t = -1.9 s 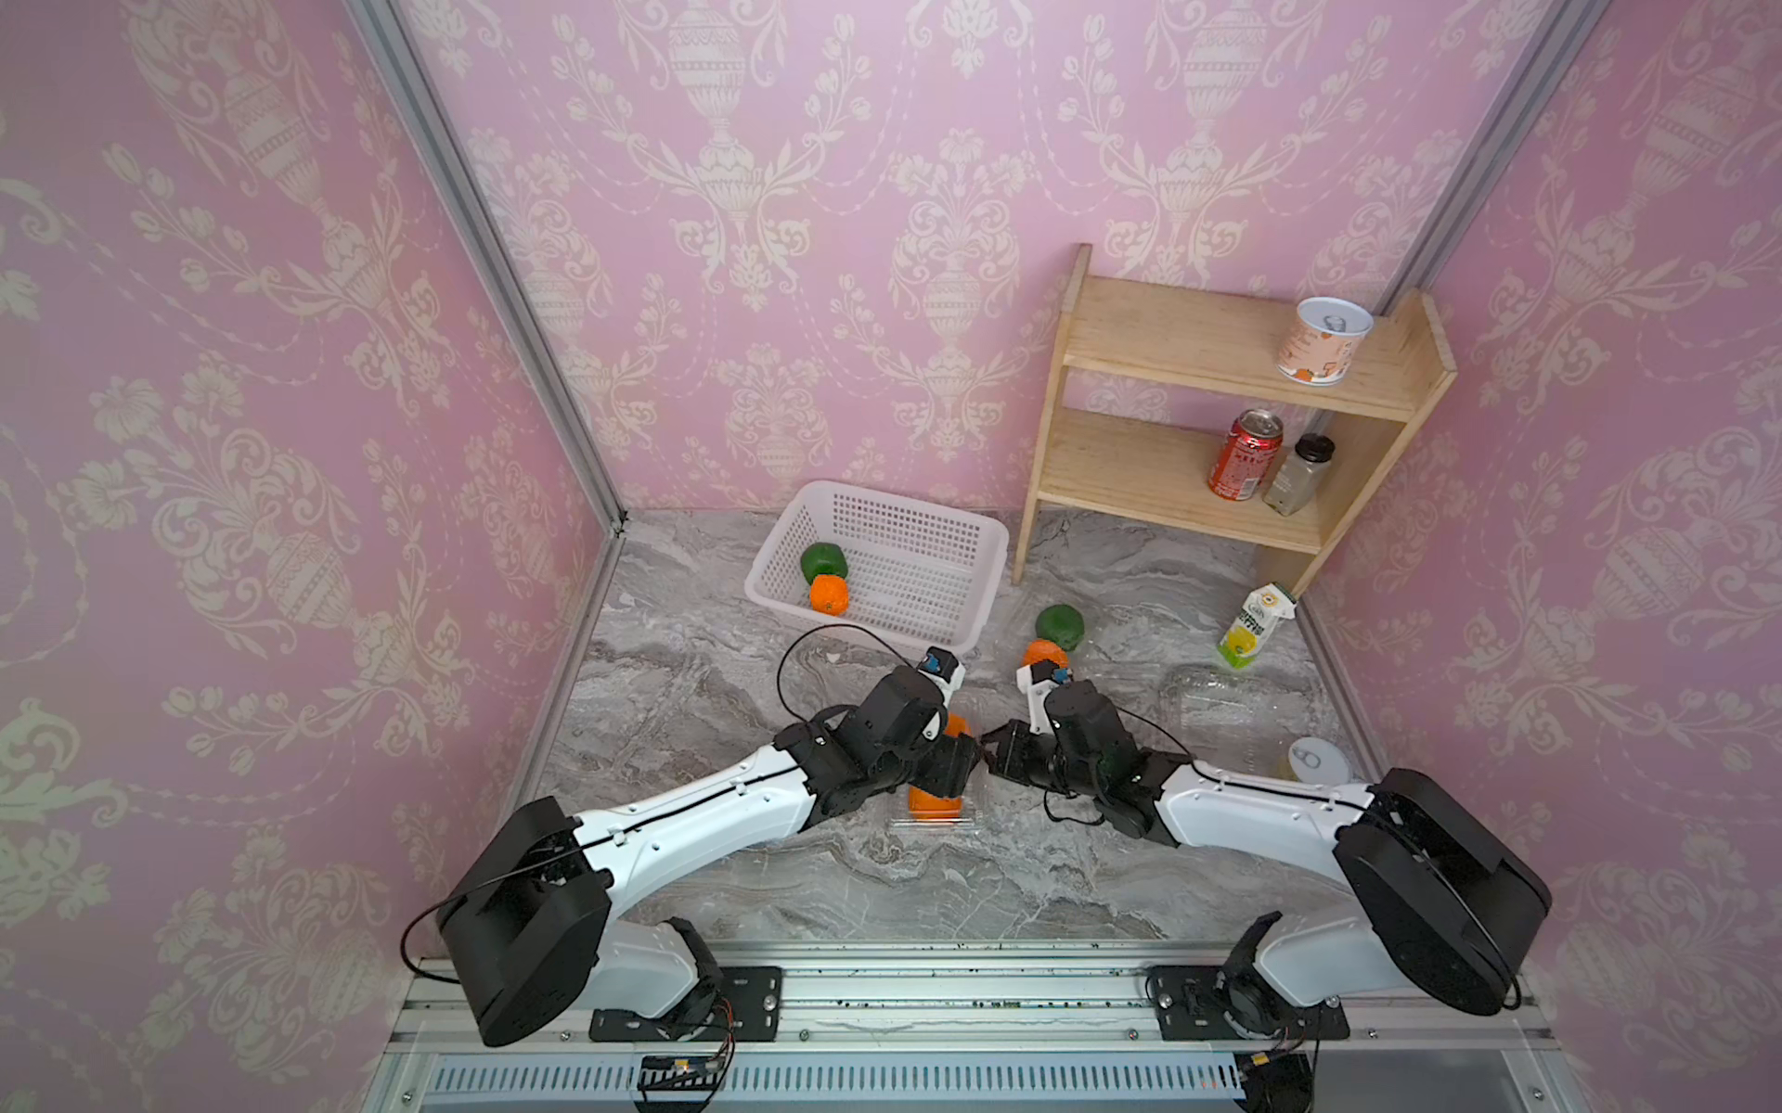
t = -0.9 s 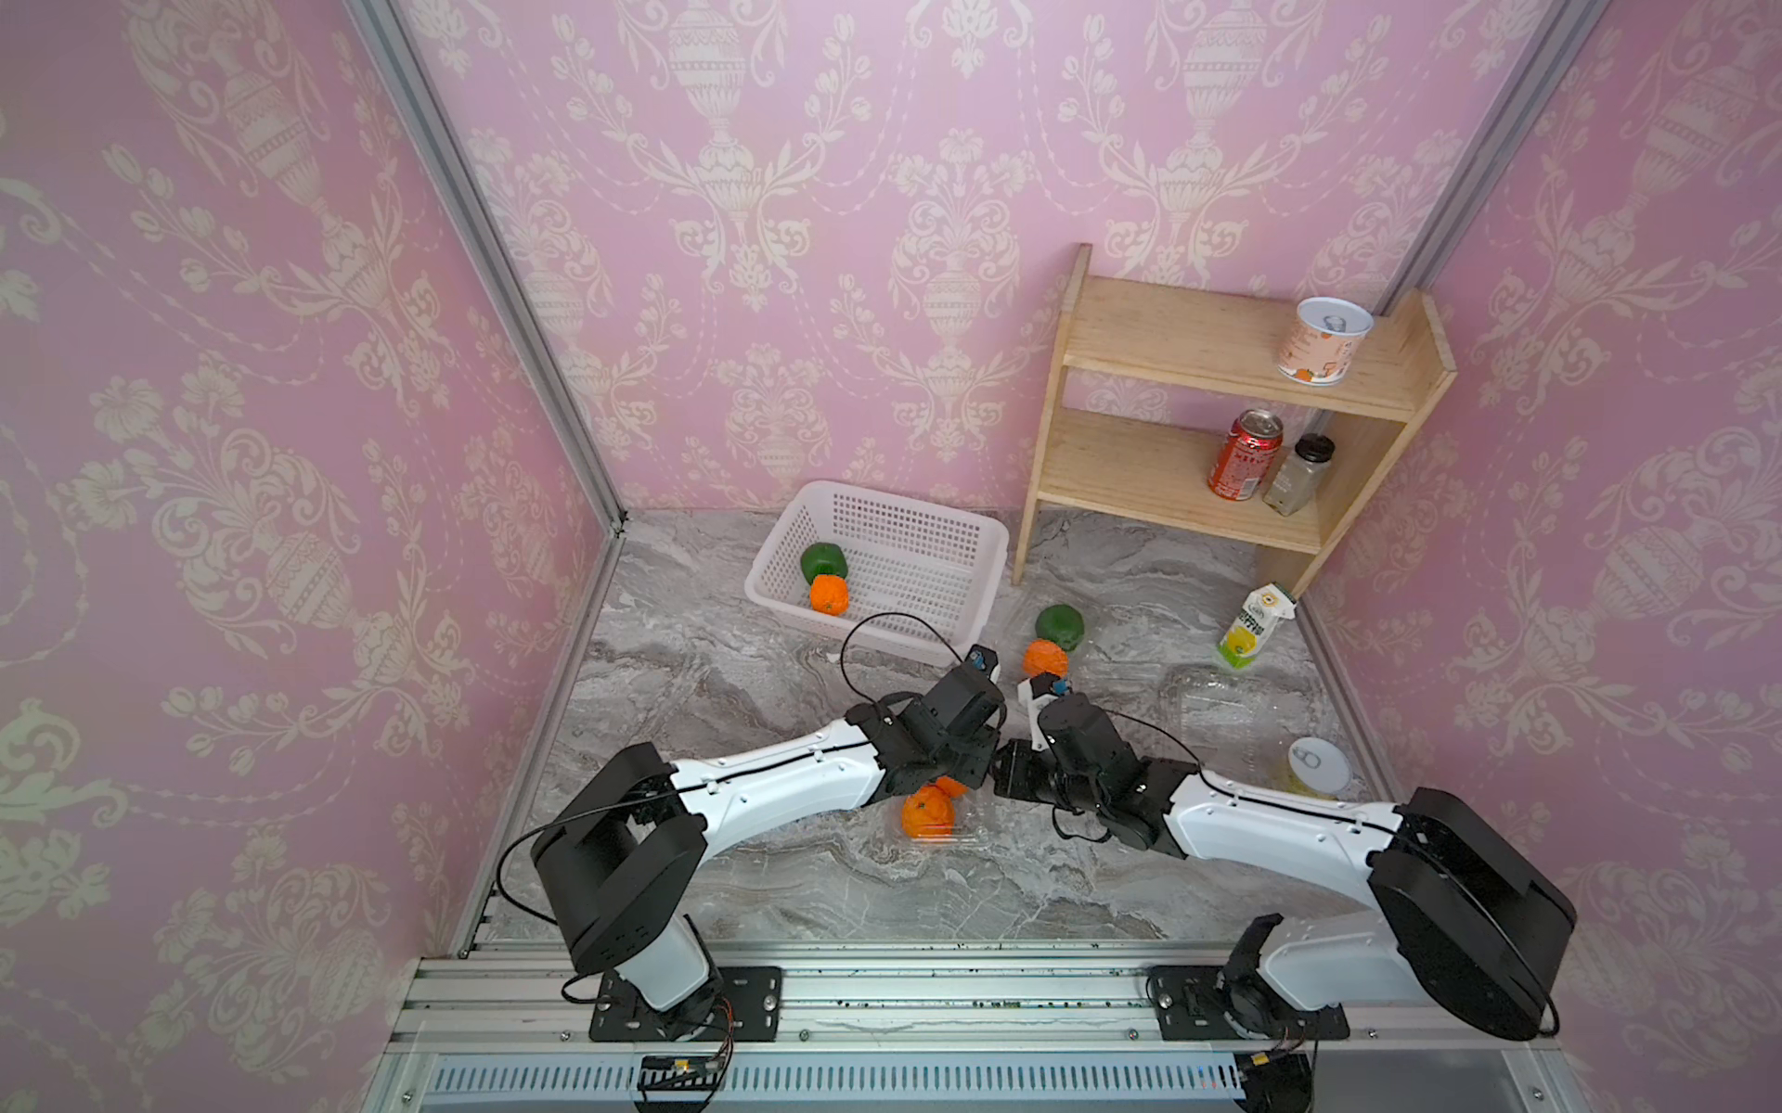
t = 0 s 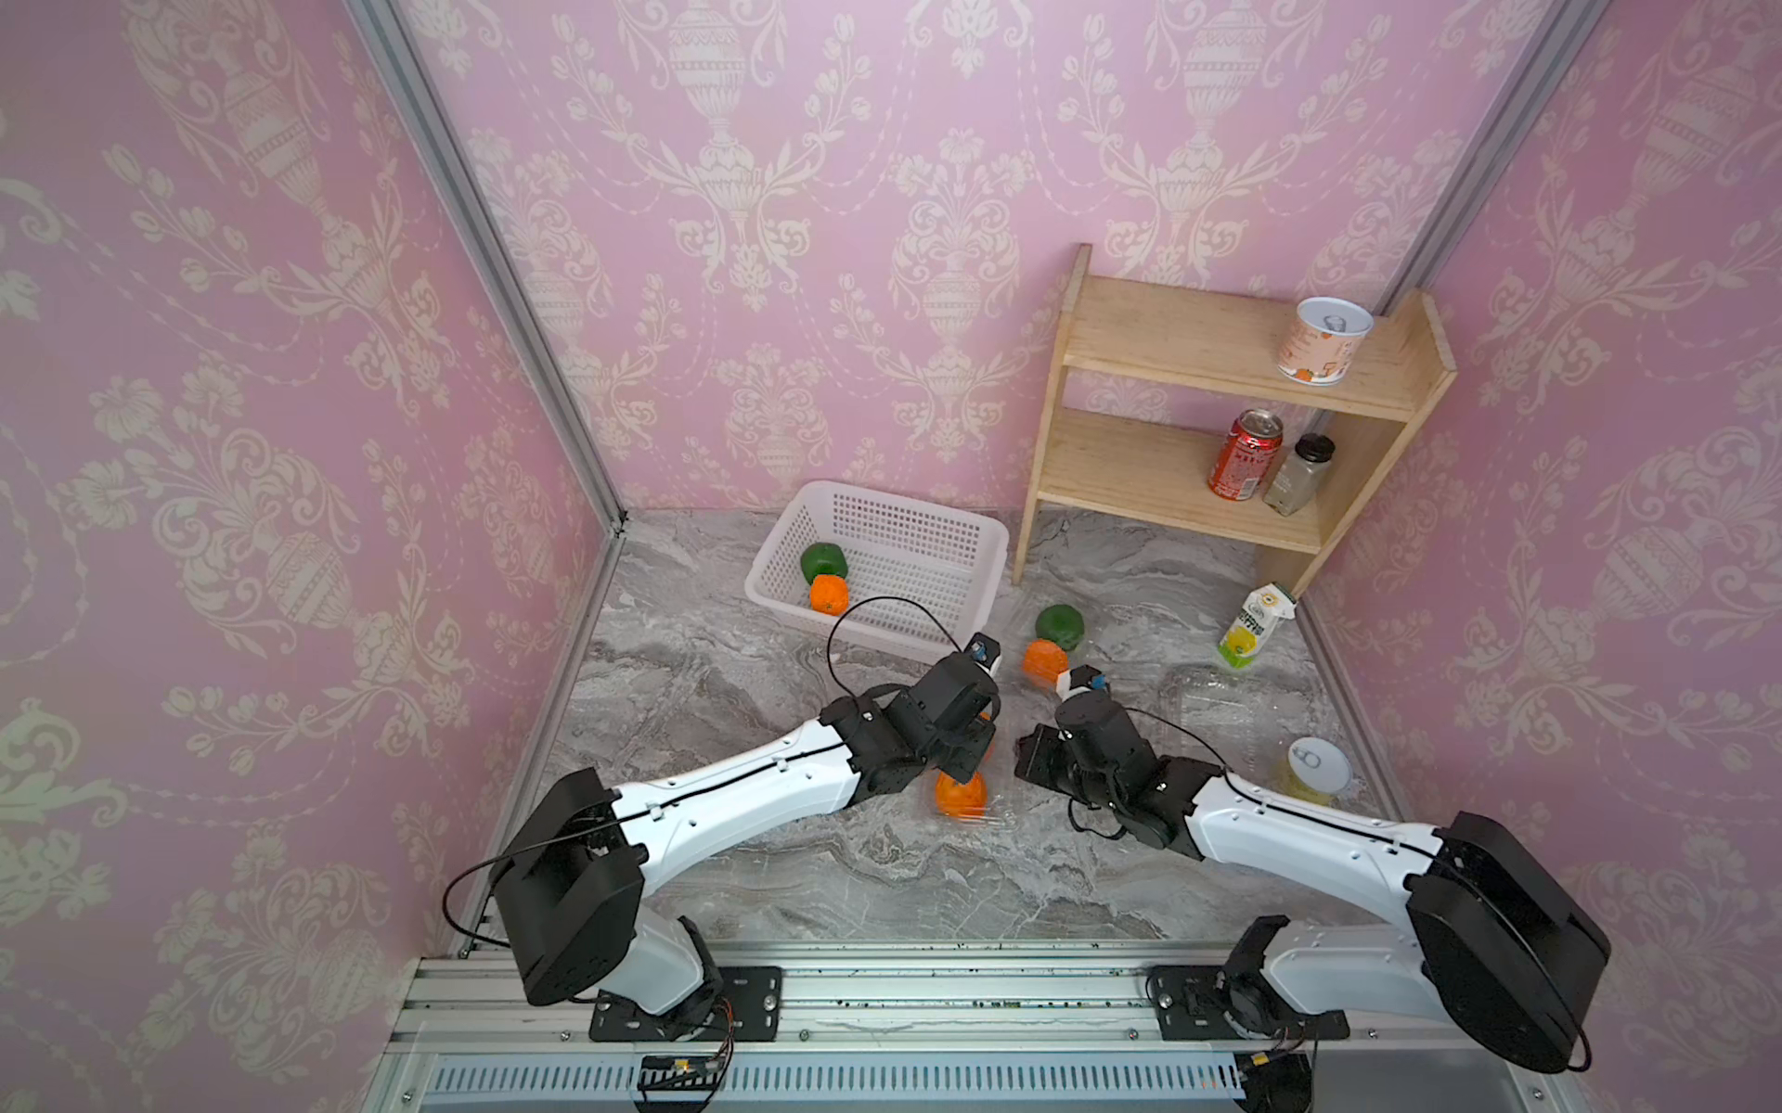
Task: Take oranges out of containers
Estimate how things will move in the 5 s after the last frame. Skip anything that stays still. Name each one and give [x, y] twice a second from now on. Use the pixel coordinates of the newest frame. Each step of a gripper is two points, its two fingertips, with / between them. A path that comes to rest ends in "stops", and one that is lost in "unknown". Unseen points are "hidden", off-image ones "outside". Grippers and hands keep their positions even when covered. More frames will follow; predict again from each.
robot's left gripper: [966, 723]/[967, 724] [960, 734]/[994, 754] [972, 744]/[1017, 768] [983, 742]/[1010, 756] [1005, 740]/[1006, 741] [967, 712]/[969, 713] [974, 741]/[1023, 770] [971, 733]/[1027, 762] [985, 727]/[1033, 754] [1021, 733]/[1023, 734] [1025, 723]/[1026, 724]
robot's right gripper: [1015, 745]/[1016, 745] [1018, 749]/[1019, 749] [1005, 738]/[1006, 738] [1010, 742]/[1011, 743] [1027, 736]/[1028, 736] [1048, 754]/[1049, 754] [1035, 743]/[1036, 743] [1020, 744]/[1021, 744] [1032, 750]/[1033, 750] [1040, 748]/[1041, 748] [1056, 746]/[1057, 746]

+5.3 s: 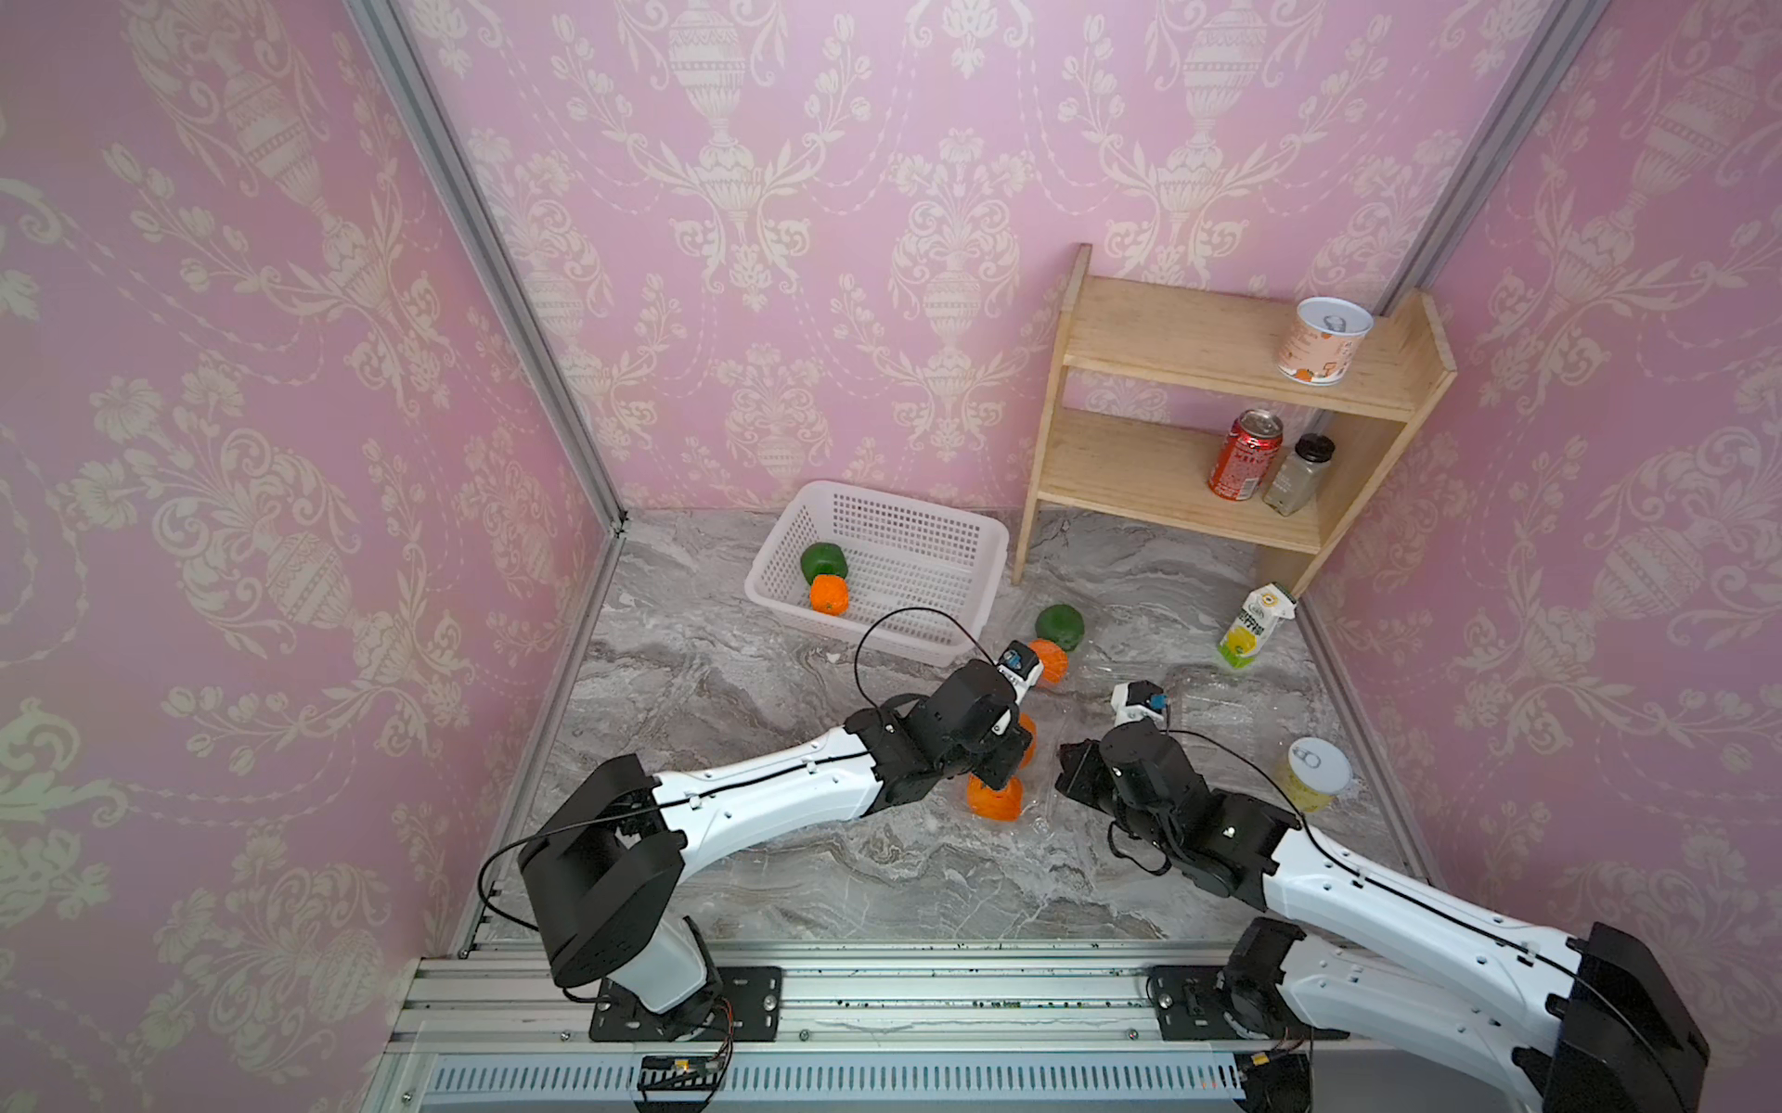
robot's left gripper: [1014, 728]/[1016, 729] [1008, 729]/[1063, 765] [1000, 731]/[1050, 761] [1029, 736]/[1031, 737] [1016, 728]/[1018, 729] [966, 702]/[968, 703] [875, 671]/[941, 709] [851, 712]/[915, 754] [875, 737]/[929, 790] [876, 739]/[929, 793] [861, 743]/[916, 795]
robot's right gripper: [1061, 750]/[1062, 750] [1054, 741]/[1054, 741] [1053, 741]/[1054, 741] [1049, 745]/[1050, 745] [1046, 741]/[1047, 741] [1066, 755]/[1067, 756] [1055, 742]/[1103, 760] [1021, 754]/[1078, 763] [977, 757]/[1045, 760] [983, 769]/[1045, 770] [981, 755]/[1025, 757]

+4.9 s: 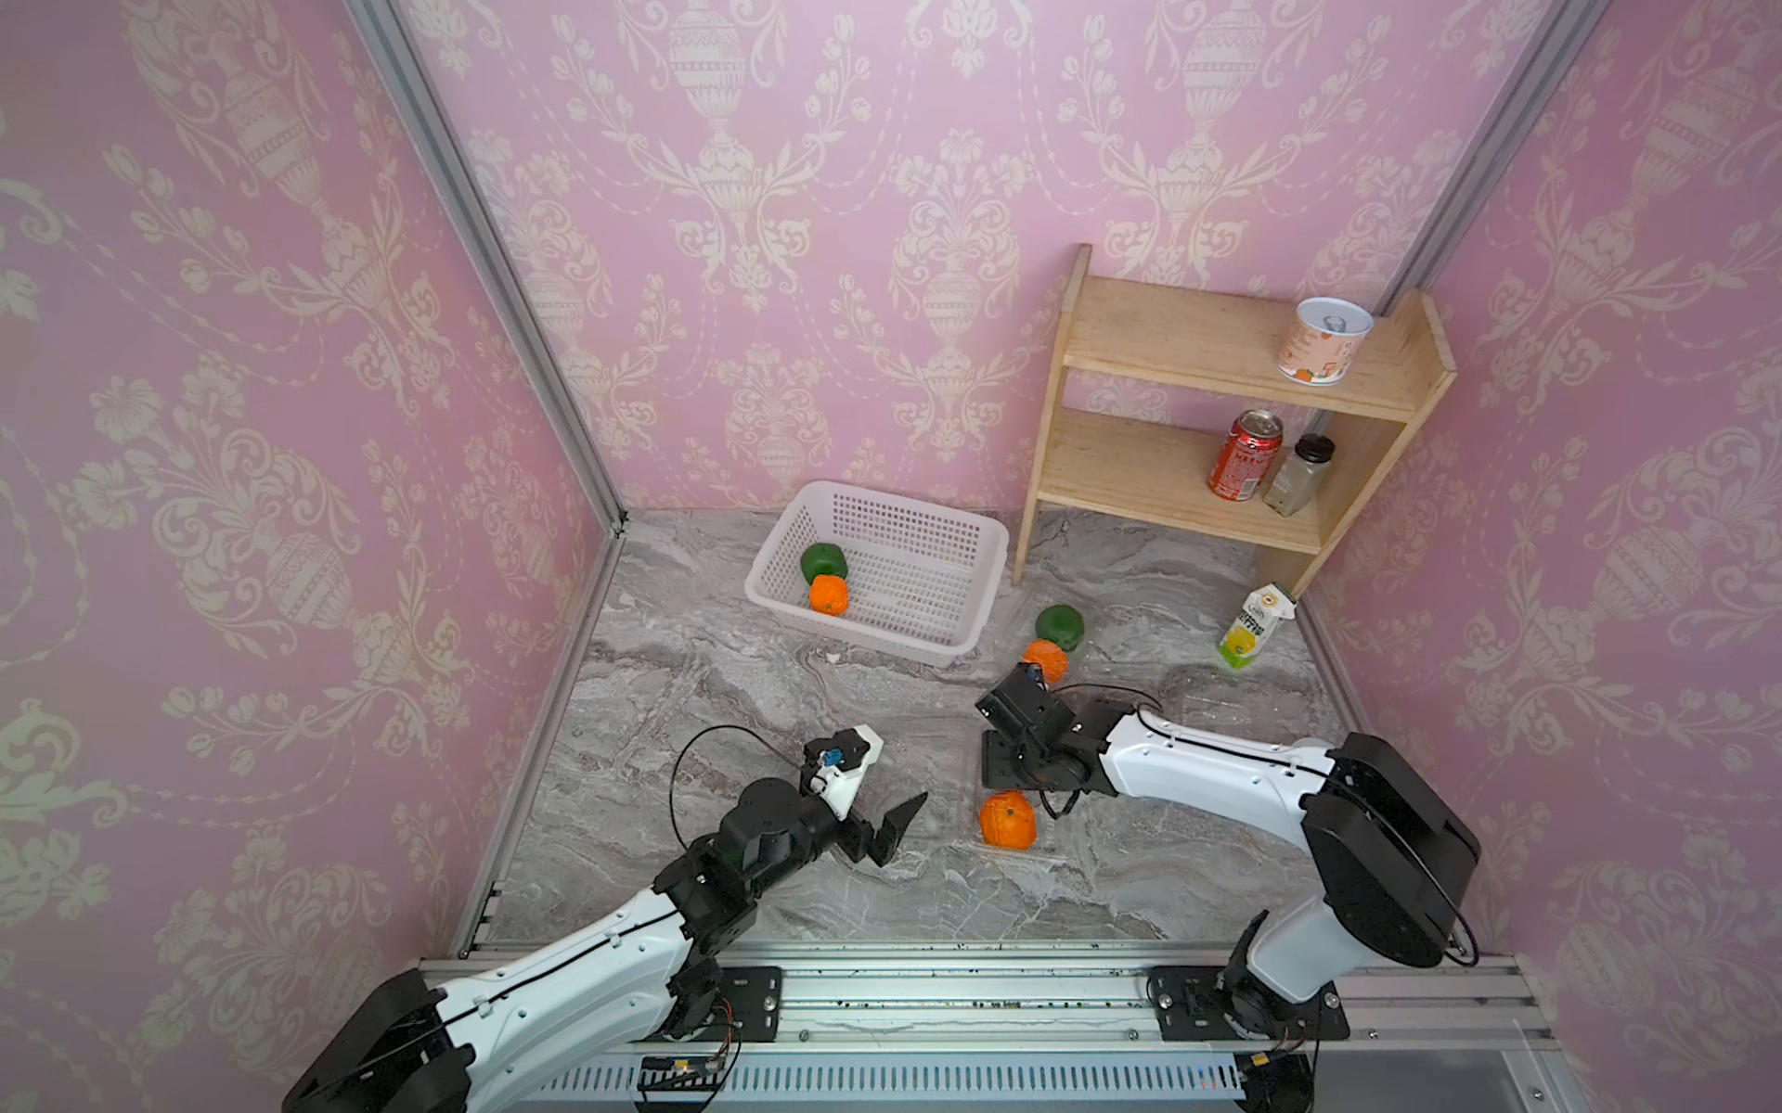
large orange: hidden [980, 707] [927, 573] [851, 526] [868, 564] stops
large orange: [1008, 821] [1005, 807] [1005, 807] [1005, 807] [1005, 807] [1005, 808] [1005, 810] [1005, 810] [1002, 804] [973, 745] [928, 596]
robot's left gripper: [871, 741]/[925, 795] [838, 734]/[899, 782] [843, 736]/[902, 784] [846, 739]/[905, 788] [843, 736]/[903, 783] [858, 747]/[914, 794] [846, 732]/[906, 778] [856, 743]/[912, 794] [859, 744]/[915, 794] [836, 729]/[898, 772] [823, 728]/[888, 767]
robot's right gripper: [986, 762]/[1031, 763] [958, 706]/[1000, 708] [917, 557]/[955, 565] [873, 557]/[924, 566] [936, 644]/[1000, 643] [985, 771]/[1050, 765] [994, 775]/[1054, 775] [979, 793]/[1033, 792] [980, 798]/[1026, 798] [955, 736]/[996, 738] [902, 568]/[941, 574]

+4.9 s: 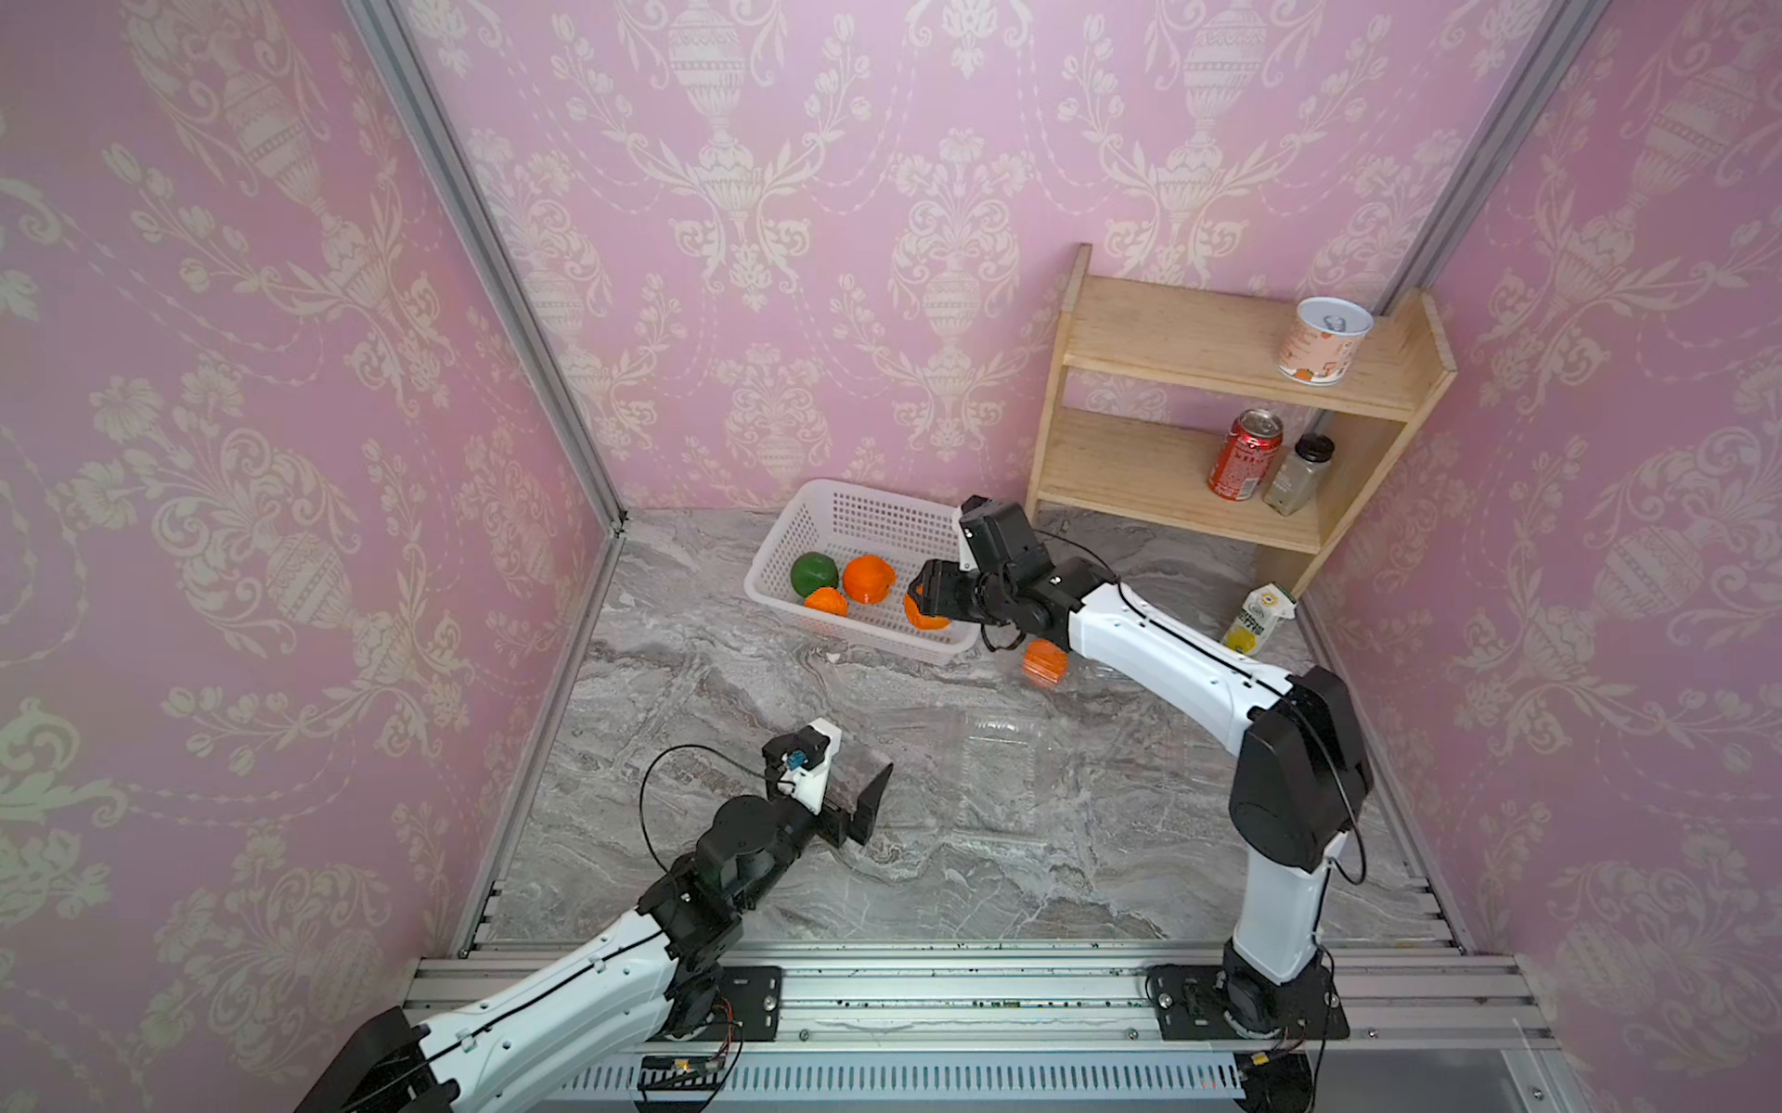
large orange: [930, 604] [921, 564] stops
clear plastic clamshell container: [1005, 774] [1005, 774] [1005, 774] [1005, 774] [1005, 774] [1002, 773] [987, 768] [830, 729] [757, 707] stops
robot's left gripper: [826, 727]/[890, 767] [827, 732]/[891, 770] [852, 752]/[915, 770] [885, 766]/[943, 781] [912, 742]/[968, 765] [934, 757]/[958, 772] [925, 752]/[927, 753] [795, 697]/[797, 698] [734, 674]/[785, 685] [773, 679]/[844, 697] [813, 691]/[878, 719]
robot's right gripper: [913, 588]/[951, 593] [907, 581]/[959, 584] [1012, 676]/[1076, 676] [1081, 748]/[1150, 755] [1098, 764]/[1167, 772] [1103, 783]/[1171, 793] [1103, 786]/[1172, 796] [1098, 791]/[1166, 801] [1088, 754]/[1155, 765] [1060, 633]/[1116, 650] [1042, 591]/[1100, 607]

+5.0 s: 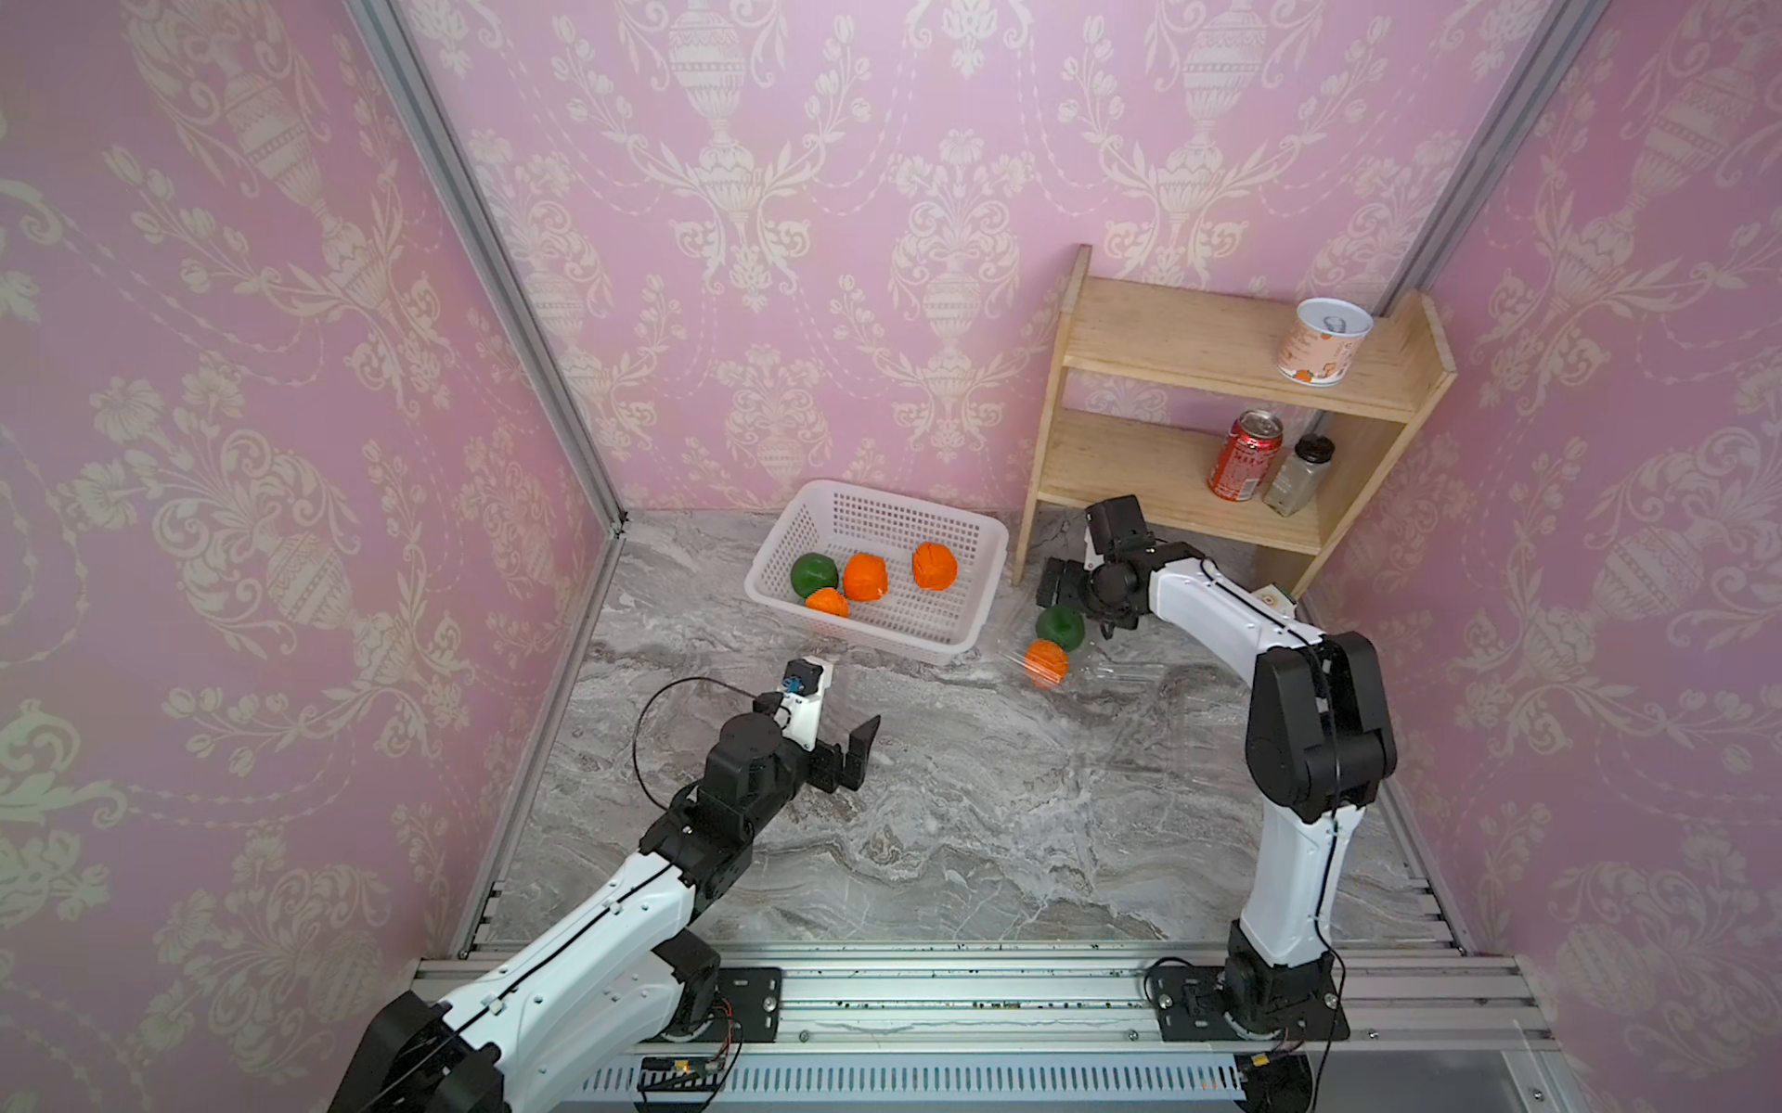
clear plastic clamshell container: [1052, 648] [1046, 642] [1031, 647] [1018, 659] [1022, 661] [1021, 662] [1014, 674] [996, 701] [976, 730] stops
small orange: [1044, 662] [1032, 650] [1011, 647] [997, 645] [1002, 643] [1001, 645] [996, 657] [987, 679] [970, 705] stops
green fruit: [1058, 626] [1060, 626] hidden hidden [1041, 671] [1040, 673] [1030, 686] [1004, 719] [979, 752] stops
robot's left gripper: [813, 691]/[878, 719] [813, 697]/[878, 726] [812, 698]/[877, 727] [812, 698]/[877, 727] [812, 700]/[877, 729] [812, 702]/[876, 731] [813, 704]/[877, 732] [814, 702]/[878, 730] [818, 702]/[882, 731] [828, 722]/[888, 748] [847, 733]/[905, 751]
robot's right gripper: [1042, 591]/[1100, 607] [1047, 596]/[1105, 608] [1026, 635]/[1087, 641] [987, 684]/[1047, 690] [1030, 617]/[1091, 630] [1015, 613]/[1073, 618] [1001, 637]/[1058, 633] [988, 679]/[1046, 671] [968, 728]/[1029, 721] [992, 745]/[1059, 741] [998, 737]/[1065, 738]

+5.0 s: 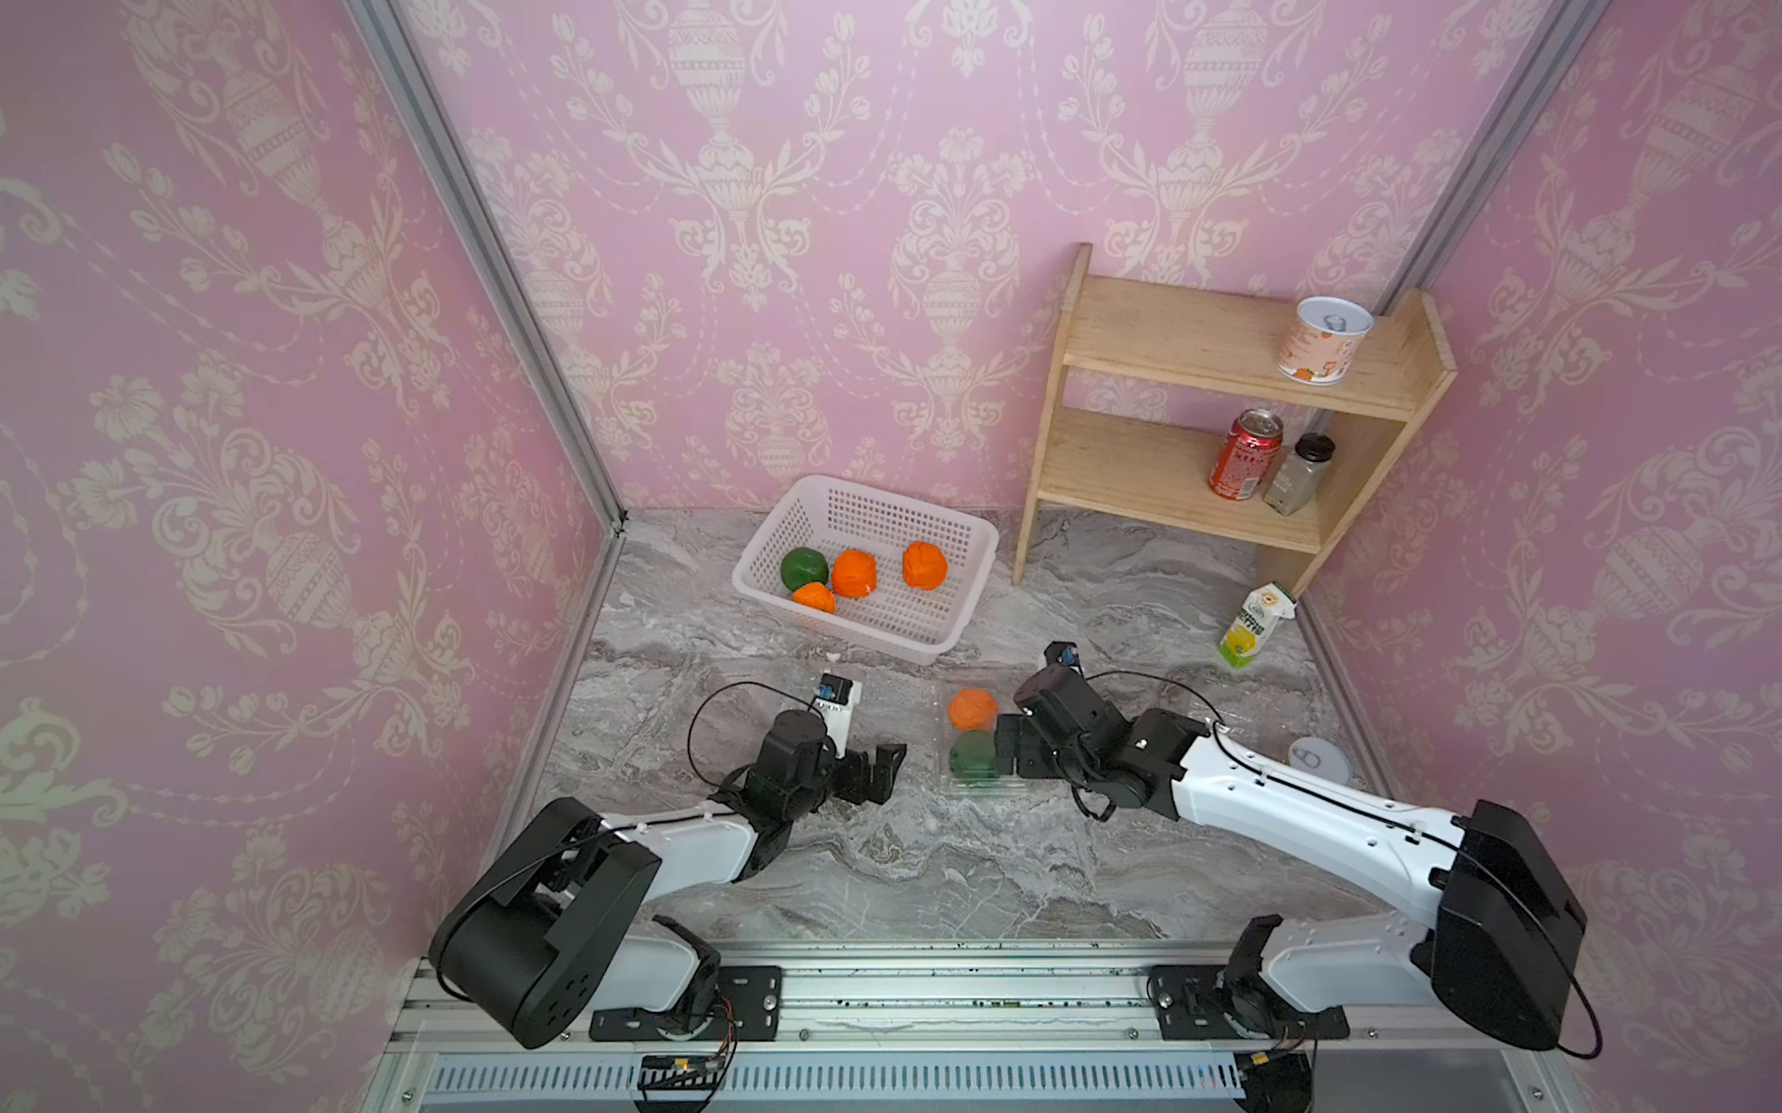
robot's left gripper: [847, 732]/[904, 751] [849, 714]/[907, 732] [877, 718]/[910, 726] [896, 735]/[925, 744] [902, 751]/[928, 760] [907, 756]/[933, 764] [909, 754]/[935, 761] [910, 753]/[936, 759] [916, 748]/[943, 752] [941, 744]/[942, 745] [927, 745]/[929, 746]
robot's right gripper: [998, 736]/[1066, 737] [999, 737]/[1063, 744] [1003, 728]/[1063, 736] [995, 729]/[1054, 737] [990, 727]/[1044, 737] [987, 730]/[1041, 739] [976, 736]/[1032, 741] [973, 738]/[1029, 742] [971, 740]/[1027, 743] [969, 741]/[1025, 744] [976, 741]/[1039, 743]

